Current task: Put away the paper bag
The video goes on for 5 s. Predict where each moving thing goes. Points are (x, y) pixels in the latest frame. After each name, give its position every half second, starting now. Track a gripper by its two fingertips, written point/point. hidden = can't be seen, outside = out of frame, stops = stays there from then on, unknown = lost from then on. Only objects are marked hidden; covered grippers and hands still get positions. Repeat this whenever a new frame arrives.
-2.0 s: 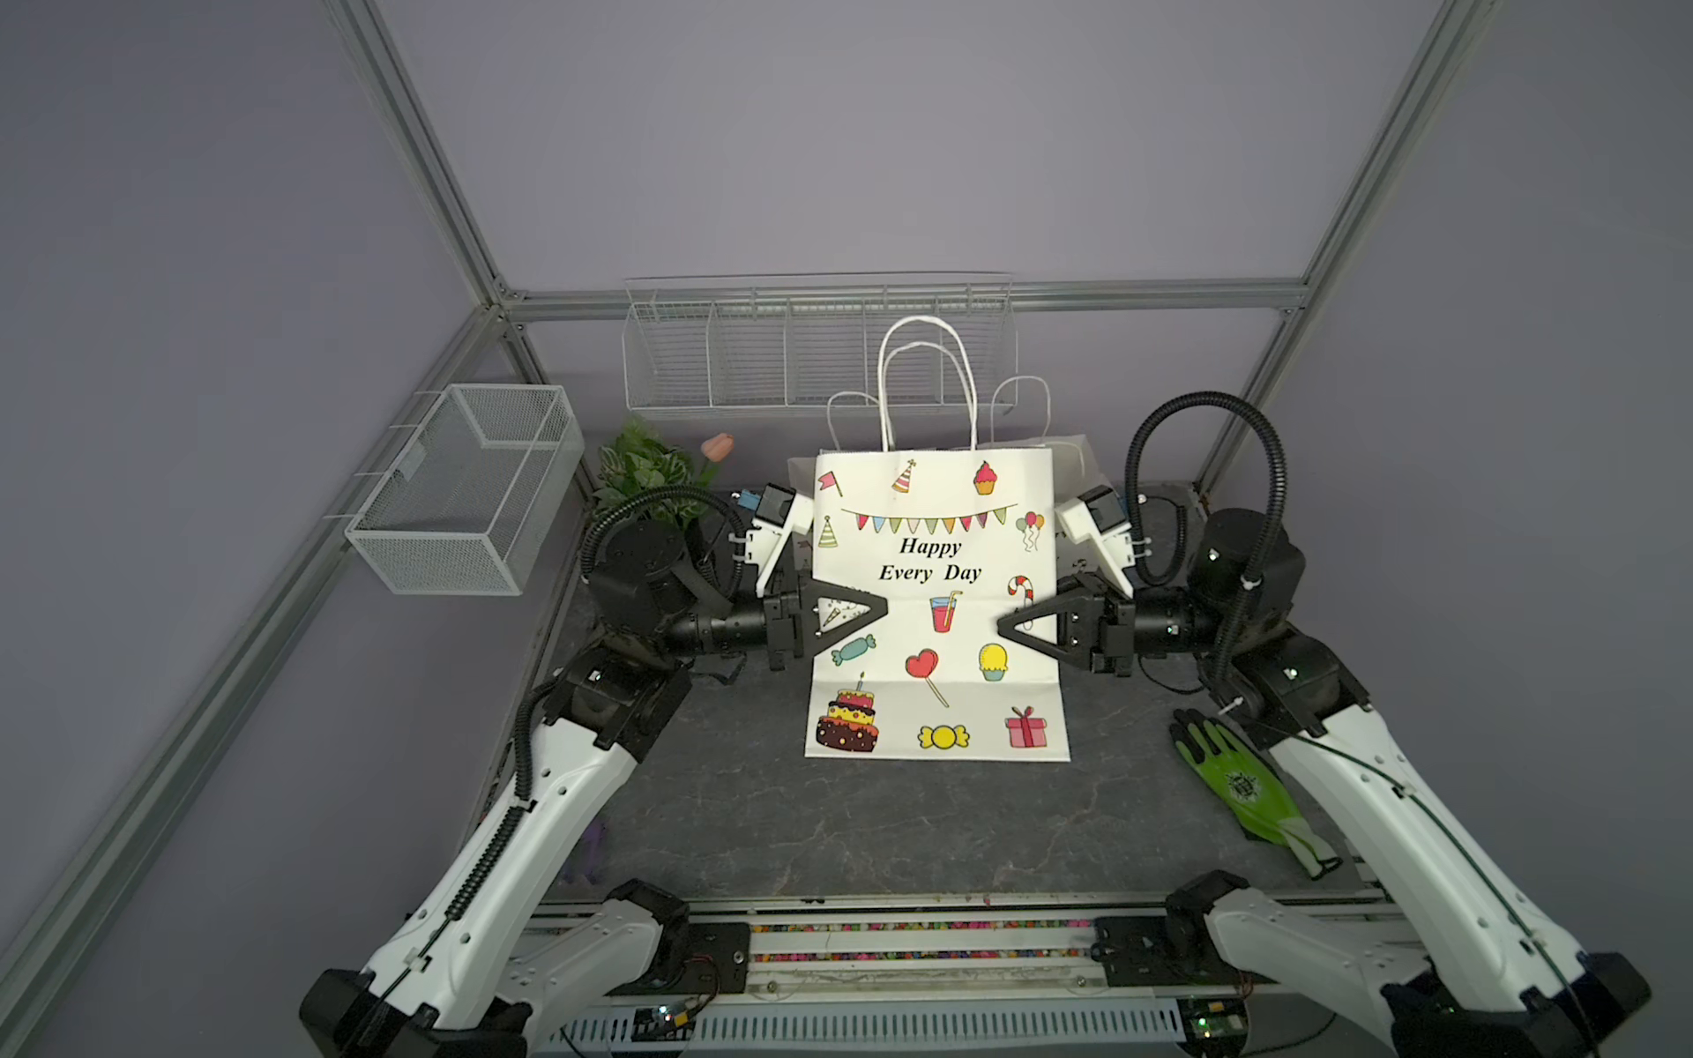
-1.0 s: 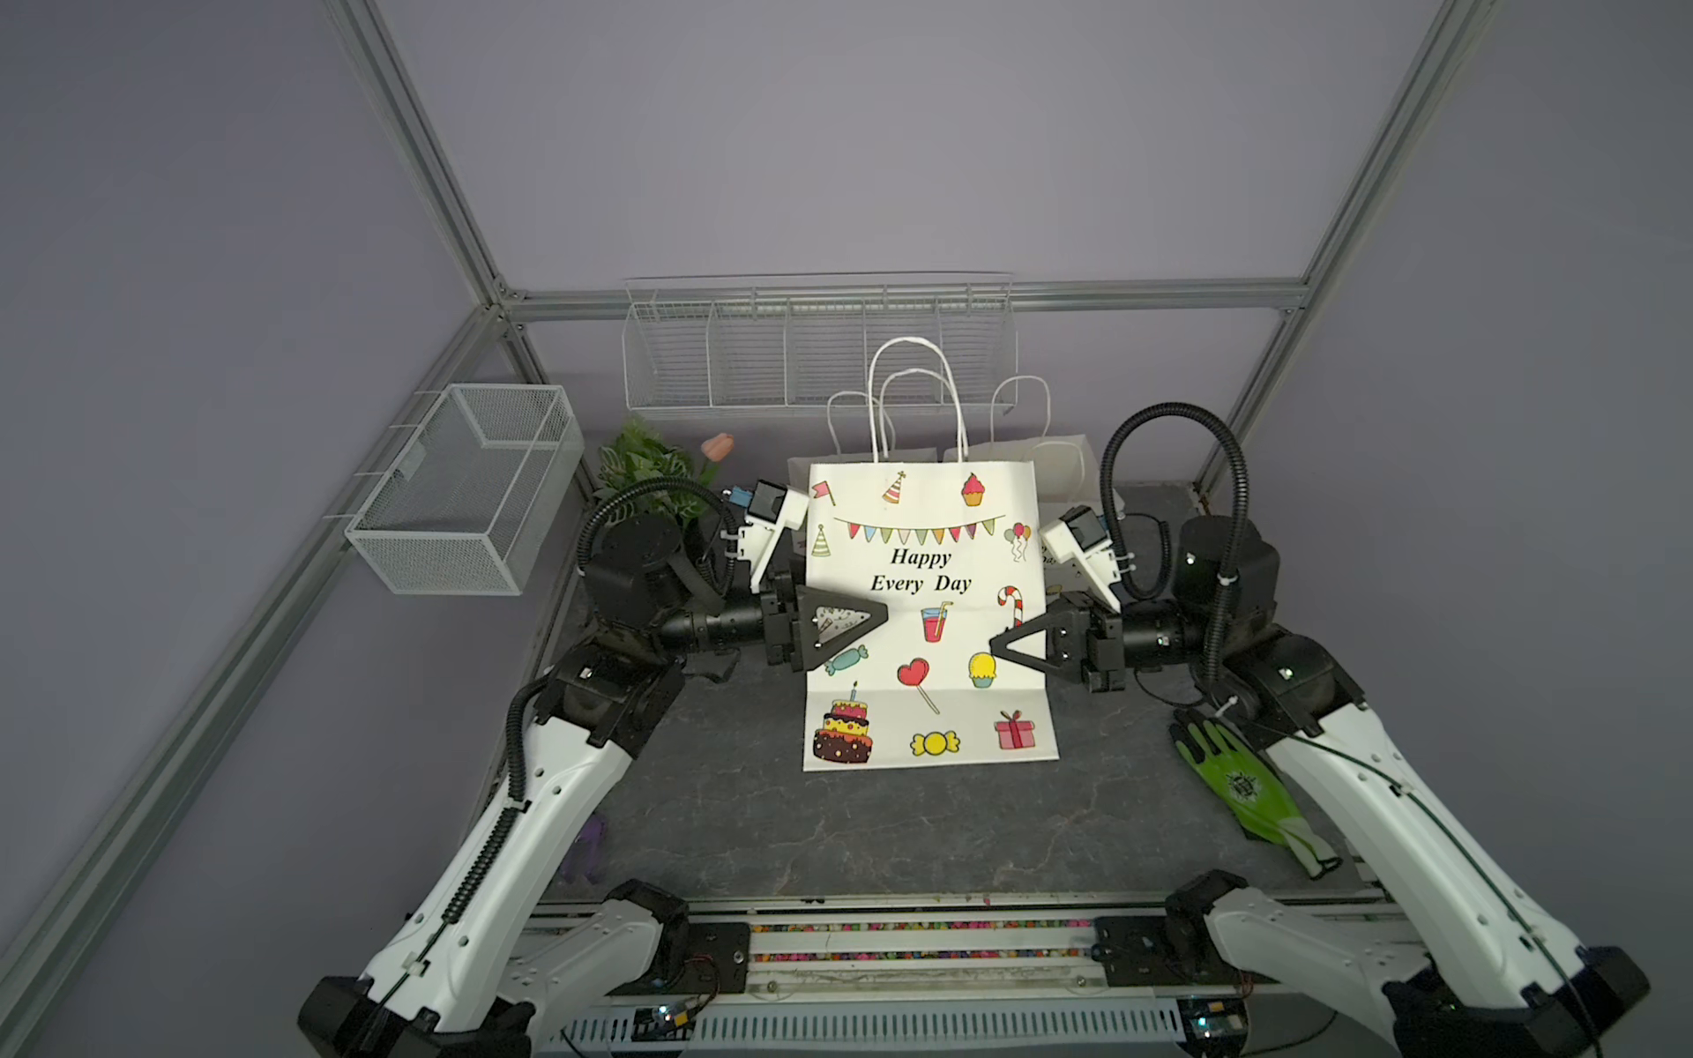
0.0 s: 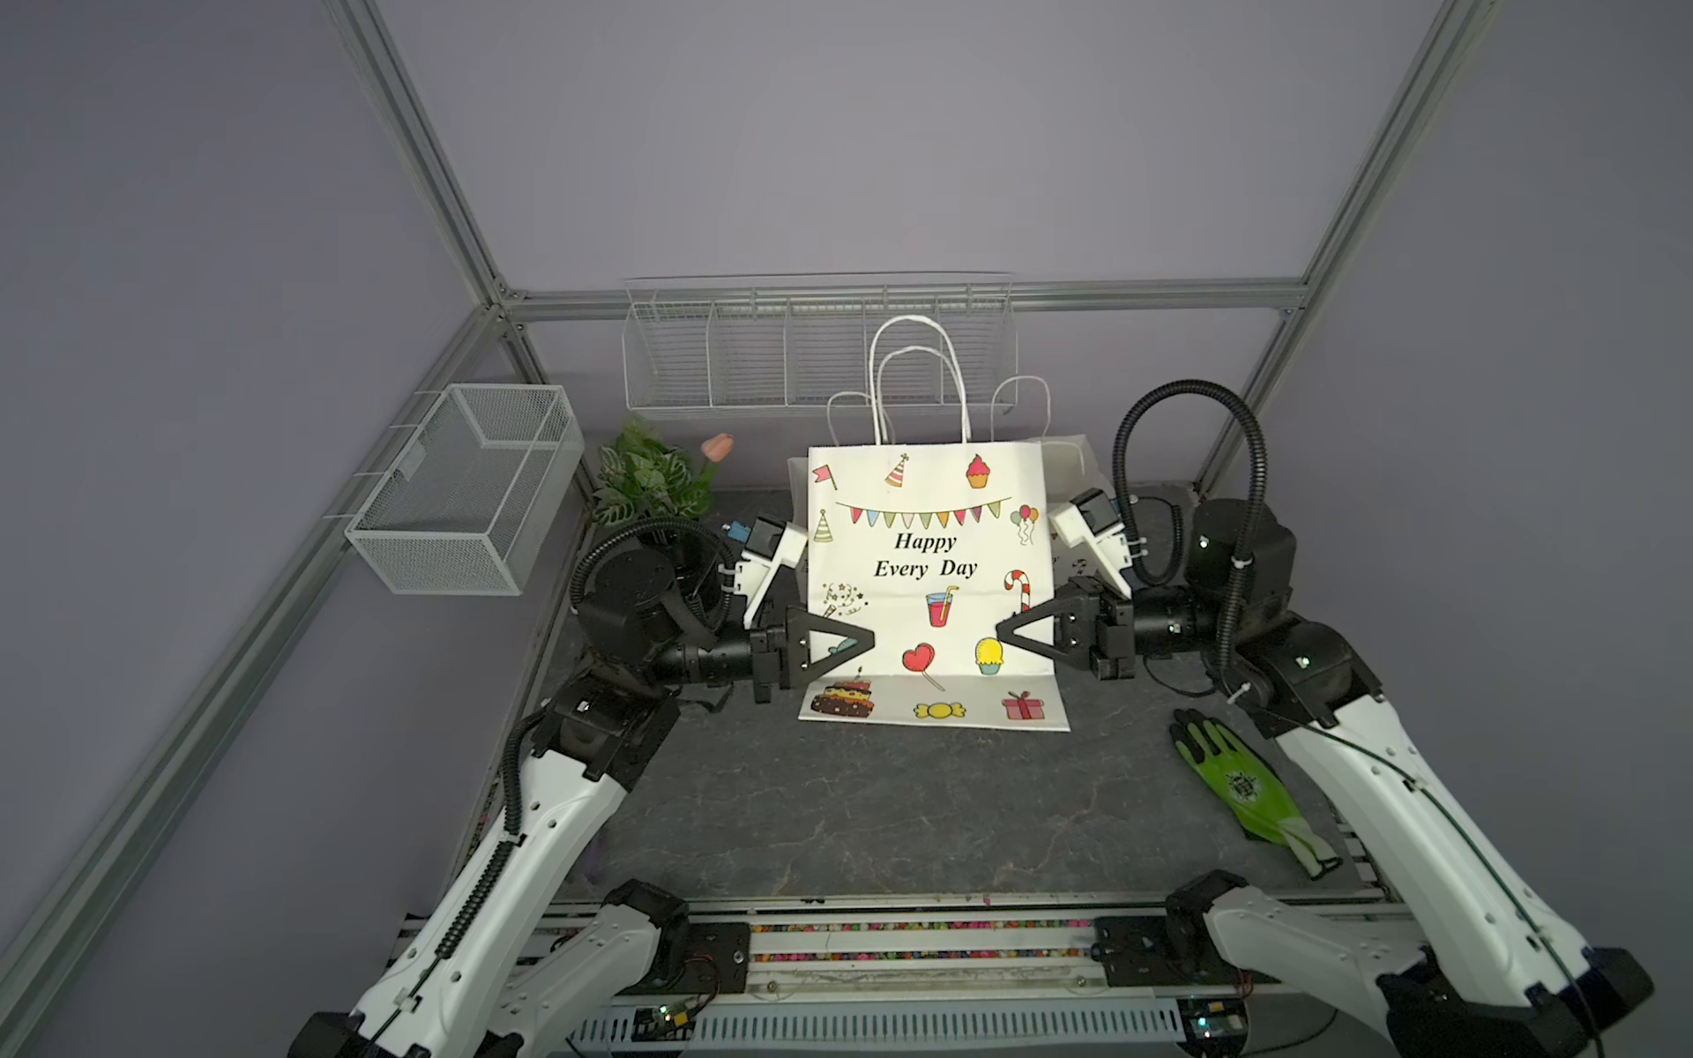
white printed paper bag: (931, 587) (931, 582) (933, 575) (944, 560) (958, 542) (971, 524) (961, 534) stops
robot's left gripper: (870, 639)/(870, 639) (872, 632)/(872, 632) (872, 631)/(872, 631) (837, 595)/(860, 638) (797, 587)/(836, 643) (858, 598)/(877, 647) (887, 624)/(891, 647) (888, 637)/(888, 637) stops
robot's right gripper: (993, 629)/(993, 628) (1000, 650)/(993, 623) (989, 640)/(988, 633) (994, 630)/(994, 629) (1026, 596)/(1025, 595) (1026, 593)/(1026, 593) (1015, 600)/(1014, 599) (1018, 606)/(1011, 590) (1062, 626)/(1042, 573) (1081, 639)/(1051, 575) (1063, 649)/(1033, 585)

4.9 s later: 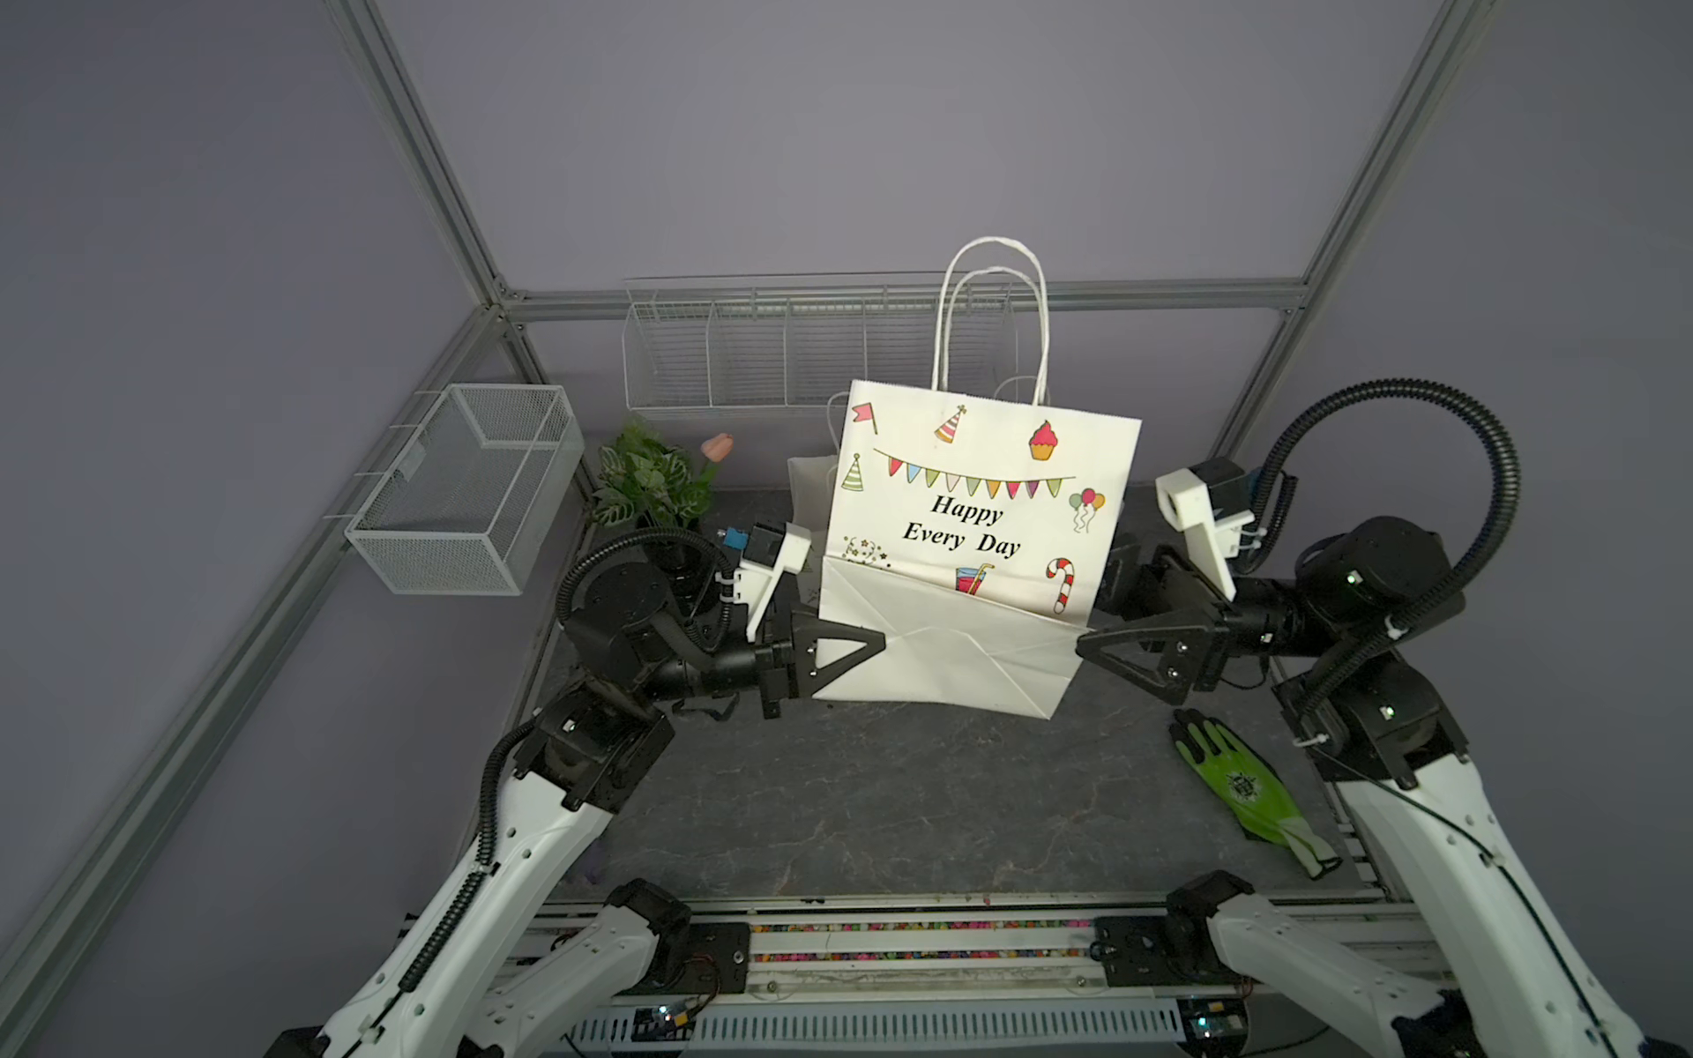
white printed paper bag: (968, 545) (964, 539) (961, 536) (963, 547) (952, 574) (963, 579) (1000, 669) (1013, 713) (1022, 749) (1027, 755) (1017, 767)
robot's left gripper: (880, 639)/(880, 639) (885, 623)/(885, 623) (888, 627)/(888, 628) (884, 608)/(892, 639) (887, 612)/(889, 620) (875, 604)/(894, 639) (757, 570)/(812, 612) (742, 570)/(803, 609) (748, 576)/(807, 614) (745, 581)/(803, 622) (763, 585)/(819, 620)
robot's right gripper: (1071, 641)/(1041, 576) (1030, 634)/(1021, 599) (1010, 597)/(1009, 591) (1010, 603)/(1010, 601) (1003, 626)/(1003, 622) (1006, 621)/(1007, 620) (1028, 690)/(1029, 689) (1037, 751)/(1038, 751) (1043, 754)/(1045, 755) (1063, 756)/(1084, 759) (1060, 747)/(1116, 753)

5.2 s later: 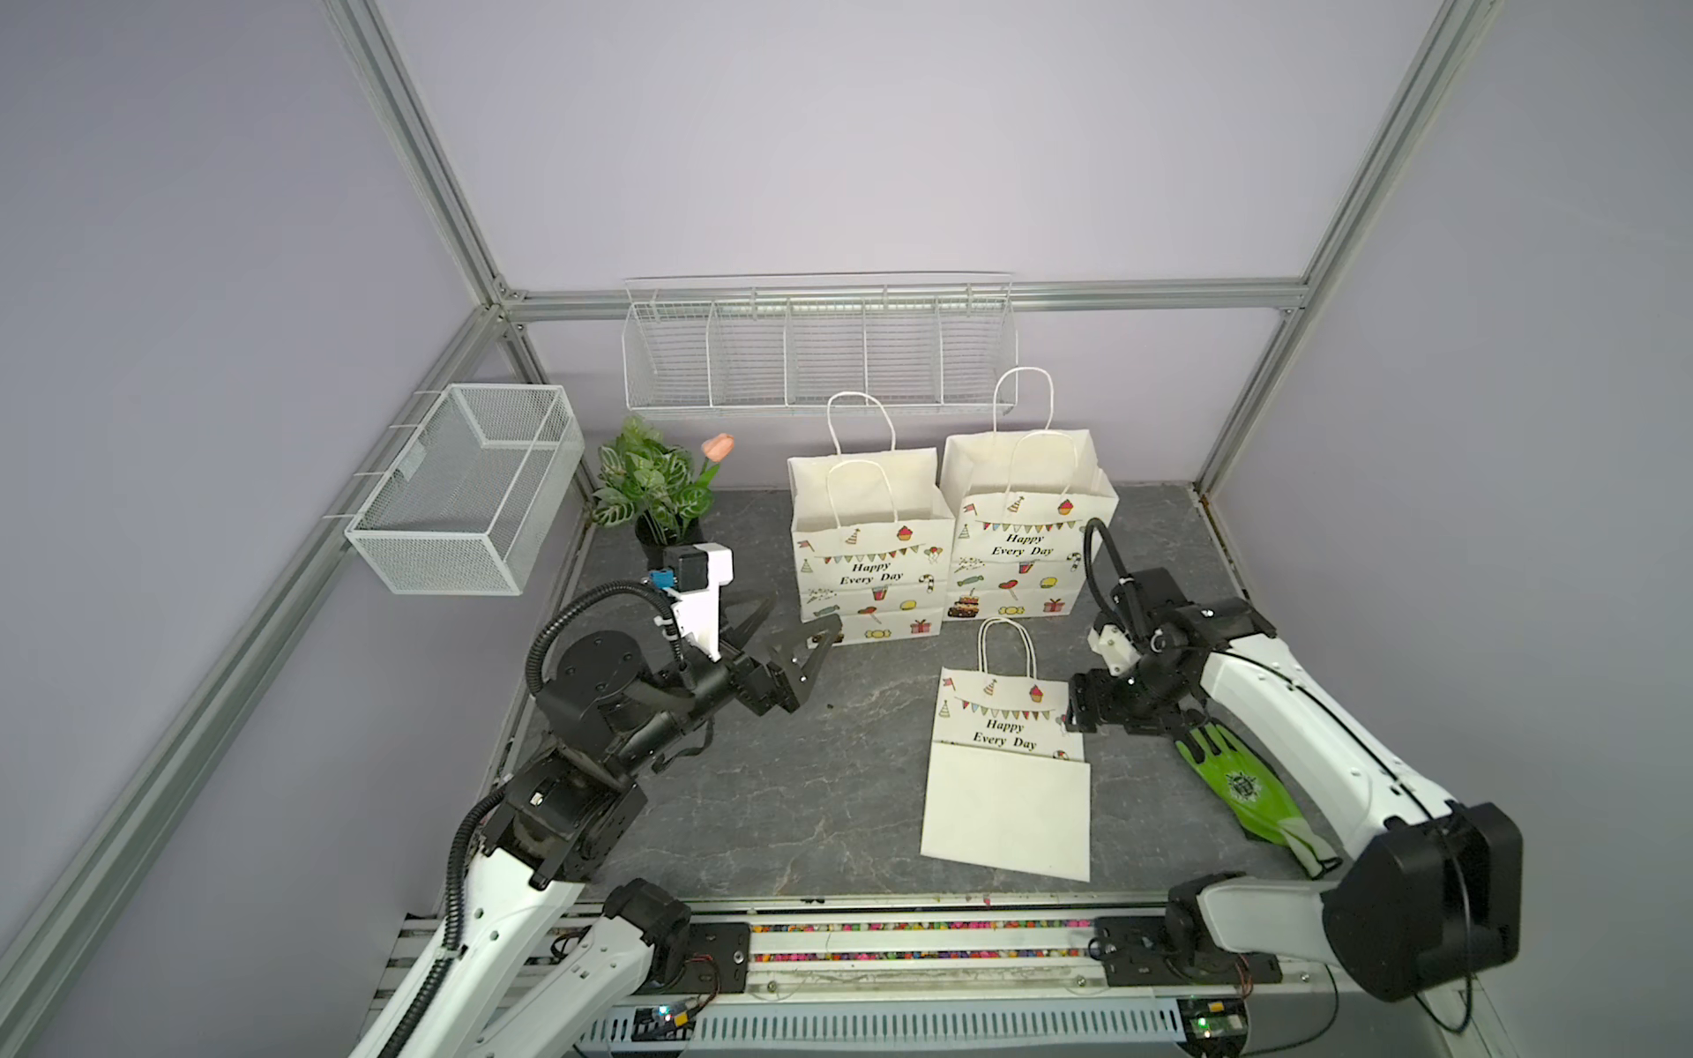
white printed paper bag: (870, 545) (870, 545) (870, 545) (870, 545) (886, 553) (870, 562) (821, 594) (850, 614) (878, 639) (888, 645) (904, 627)
robot's left gripper: (780, 591)/(835, 619) (799, 586)/(855, 600) (762, 576)/(829, 583) (787, 544)/(836, 553) (833, 556)/(839, 558) (819, 555)/(820, 555) (818, 578)/(819, 578) (826, 600)/(826, 600) (830, 612)/(830, 613) (824, 604)/(826, 606) (779, 586)/(829, 623)
robot's right gripper: (1063, 725)/(1119, 730) (1059, 621)/(1120, 615) (1028, 577)/(1069, 568) (1026, 586)/(1063, 568) (1019, 594)/(1059, 574) (1020, 603)/(1060, 585) (1009, 594)/(1043, 576) (971, 563)/(982, 551) (934, 563)/(933, 551) (930, 561)/(930, 560) (991, 536)/(991, 535)

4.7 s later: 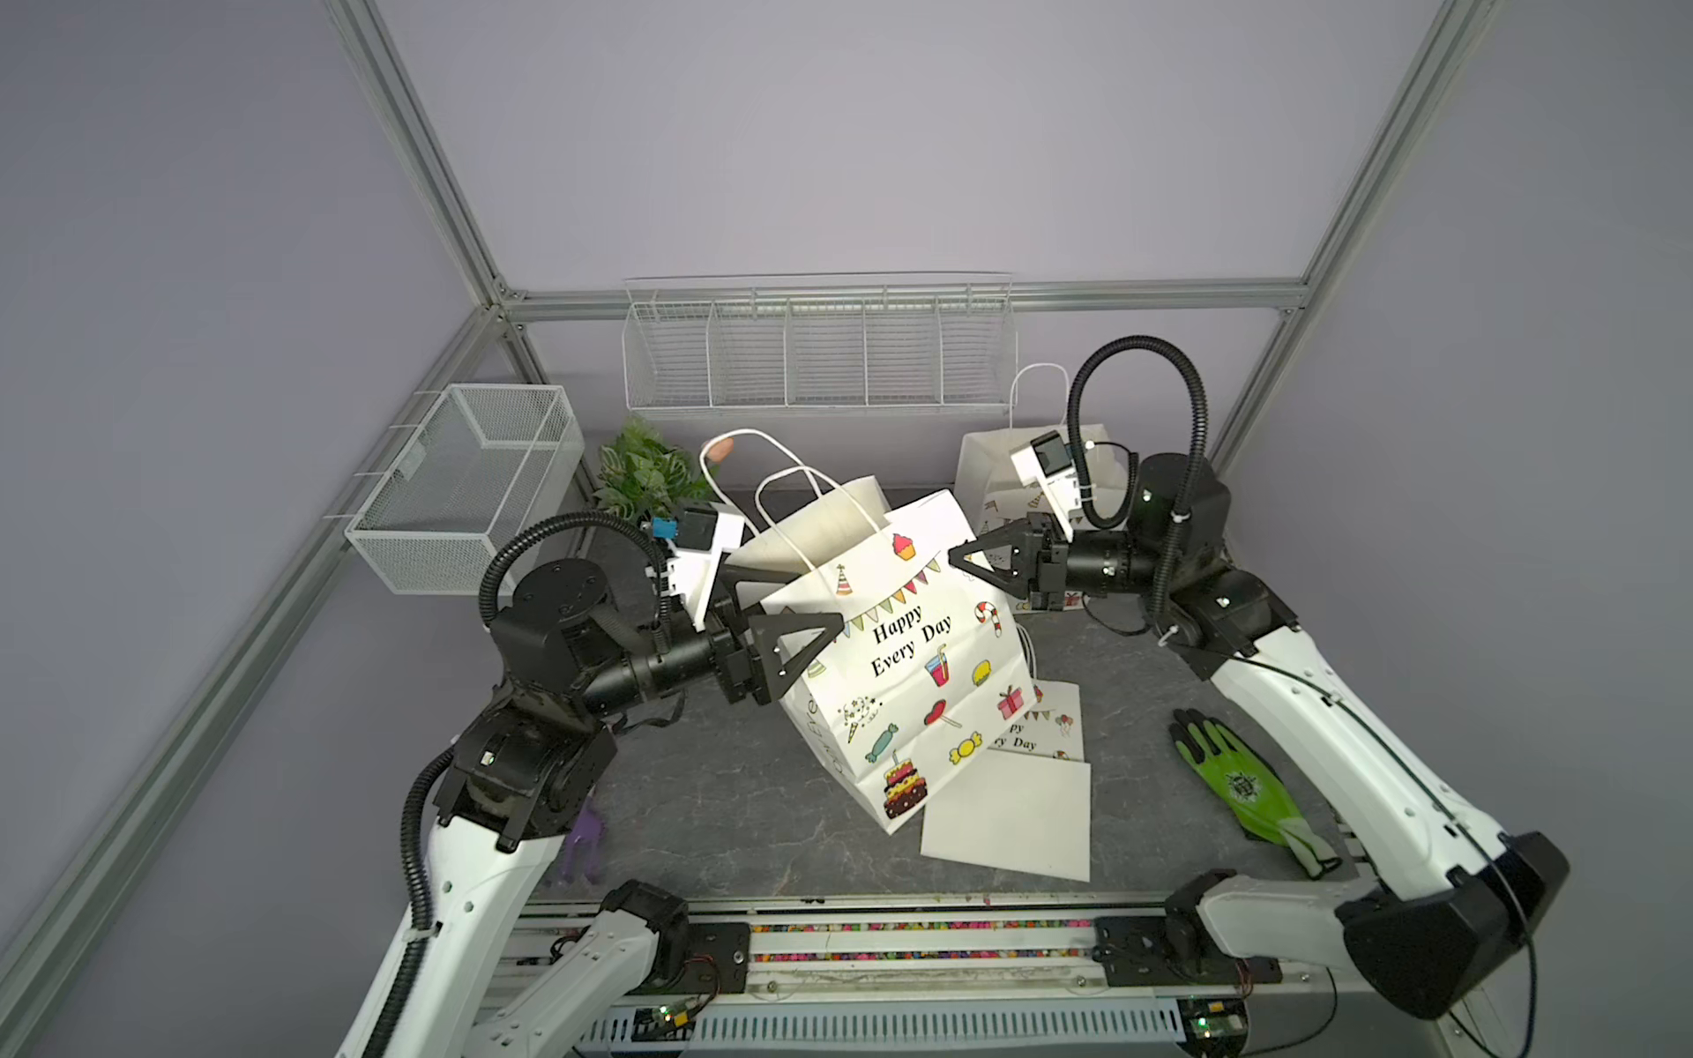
white printed paper bag: (892, 648) (912, 612) (932, 577) (943, 554) (941, 551) (937, 547) (939, 556) (943, 570) stops
robot's left gripper: (803, 581)/(838, 621) (770, 597)/(821, 634) (804, 606)/(845, 639) (867, 608)/(904, 639) (837, 608)/(886, 639) (861, 590)/(903, 621) (885, 597)/(894, 605) (832, 590)/(878, 631) (842, 594)/(888, 631) (868, 599)/(889, 617) (866, 606)/(872, 611)
robot's right gripper: (948, 551)/(948, 550) (1013, 528)/(1014, 527) (1041, 511)/(1042, 510) (1030, 495)/(1030, 494) (1033, 495)/(1034, 495) (1022, 493)/(1023, 493) (1025, 490)/(1025, 489) (1031, 499)/(1032, 499) (1036, 495)/(1037, 494) (1017, 494)/(1017, 494) (1014, 501)/(1014, 501)

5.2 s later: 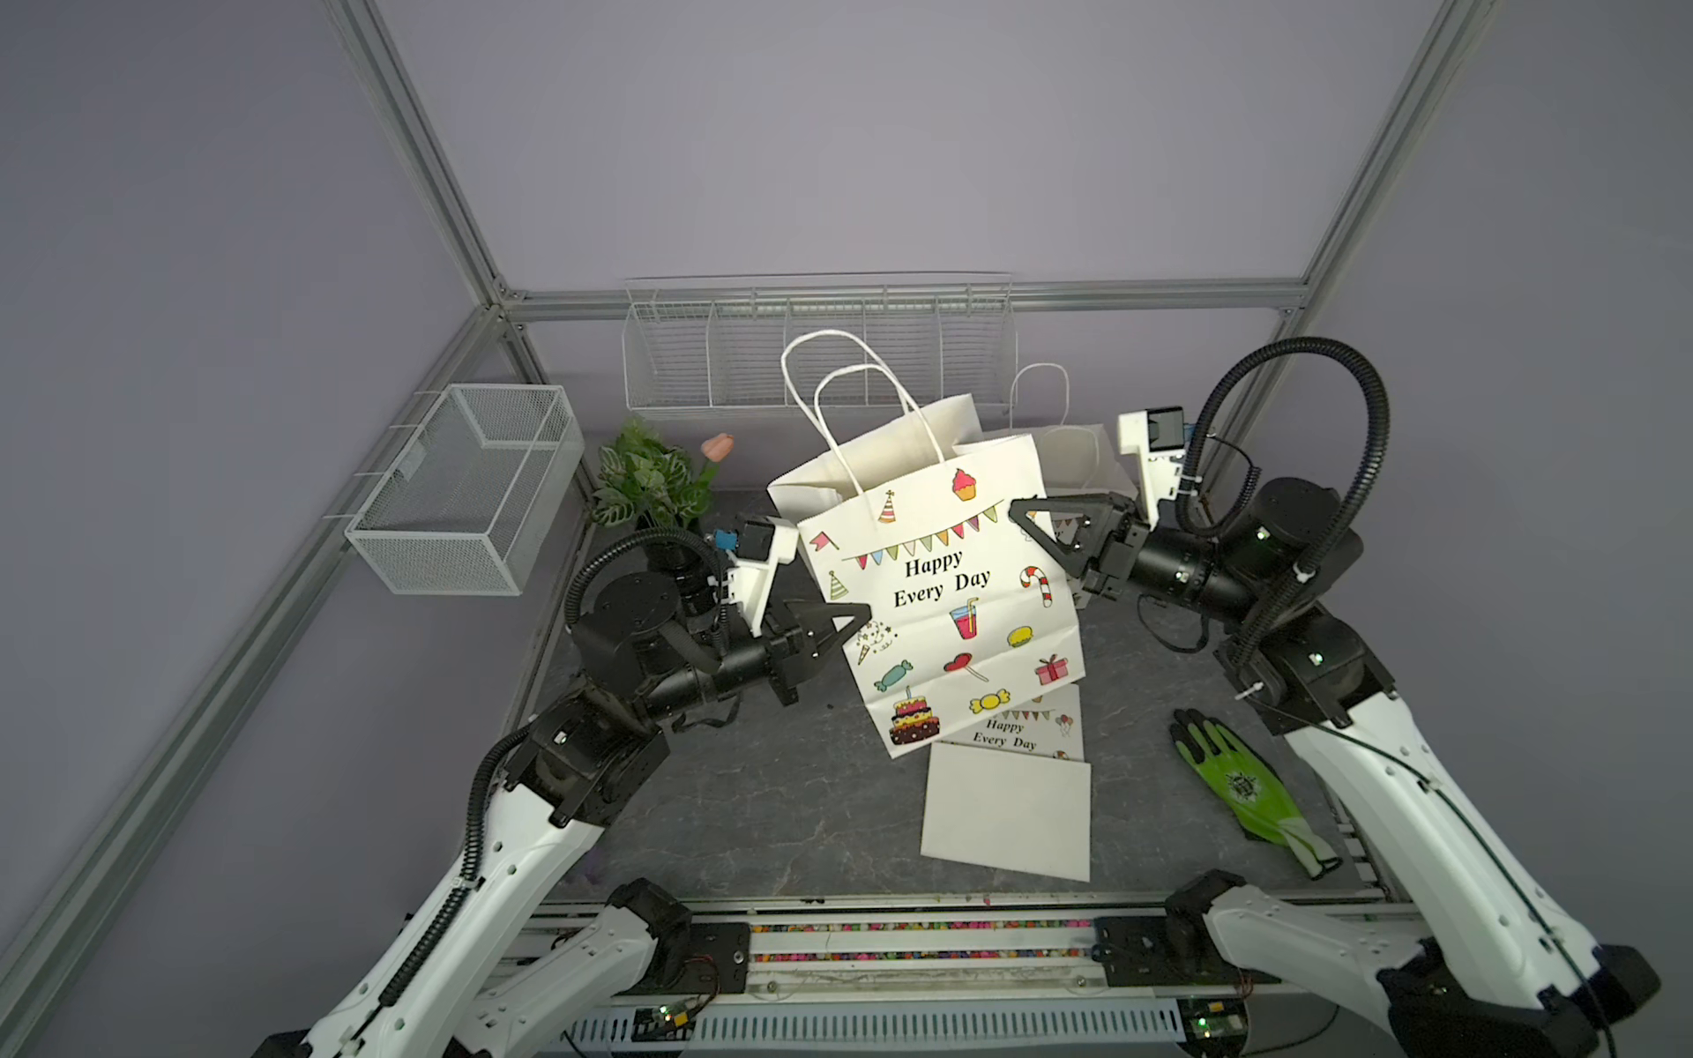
white printed paper bag: (931, 574) (913, 587) (907, 608) (921, 635) (933, 656) (935, 660) (932, 662) (933, 658) (942, 656) (962, 663) (963, 674)
robot's left gripper: (866, 610)/(866, 610) (850, 604)/(850, 605) (856, 611)/(856, 611) (861, 637)/(861, 637) (853, 656)/(853, 657) (850, 651)/(850, 651) (859, 665)/(859, 665) (856, 671)/(860, 678) (751, 604)/(810, 658) (778, 569)/(835, 618) (828, 597)/(849, 654)
robot's right gripper: (1013, 502)/(1014, 501) (993, 554)/(1002, 530) (985, 582)/(987, 569) (989, 596)/(984, 577) (1014, 636)/(1002, 612) (1009, 636)/(1005, 627) (992, 559)/(992, 549) (988, 544)/(988, 543) (1038, 559)/(1037, 558) (1073, 584)/(1072, 582) (1066, 557)/(1065, 555)

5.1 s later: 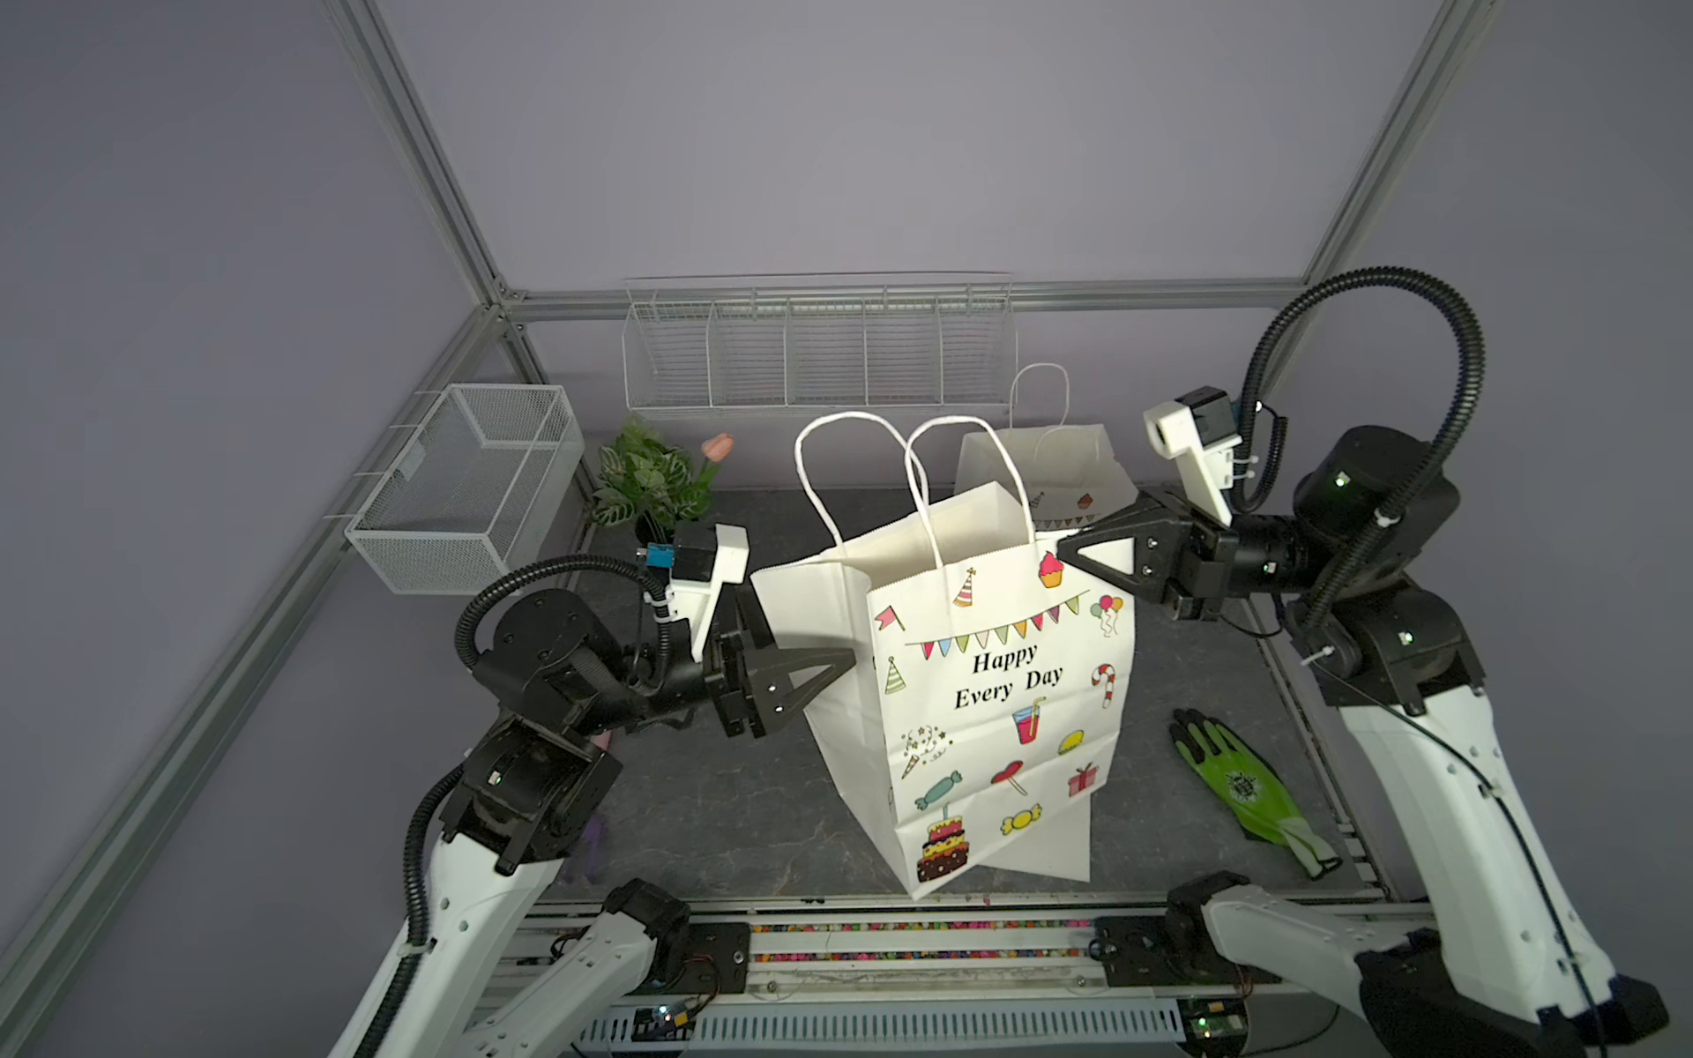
white printed paper bag: (958, 677) (958, 664) (952, 669) (947, 656) (934, 661) (931, 672) (923, 667) (916, 663) stops
robot's left gripper: (833, 598)/(851, 653) (853, 575)/(871, 644) (858, 564)/(873, 632) (863, 565)/(884, 620) (863, 567)/(890, 611) (866, 581)/(879, 603) (870, 597)/(871, 598) (866, 601)/(867, 602) (868, 582)/(868, 583) stops
robot's right gripper: (1057, 546)/(1056, 545) (1032, 513)/(1032, 512) (1021, 512)/(1021, 511) (1000, 514)/(1000, 513) (971, 525)/(972, 524) (963, 531)/(964, 530) (959, 543)/(968, 529) (1018, 578)/(1022, 538) (1010, 635)/(1000, 593) (984, 644)/(983, 617) (994, 643)/(991, 602)

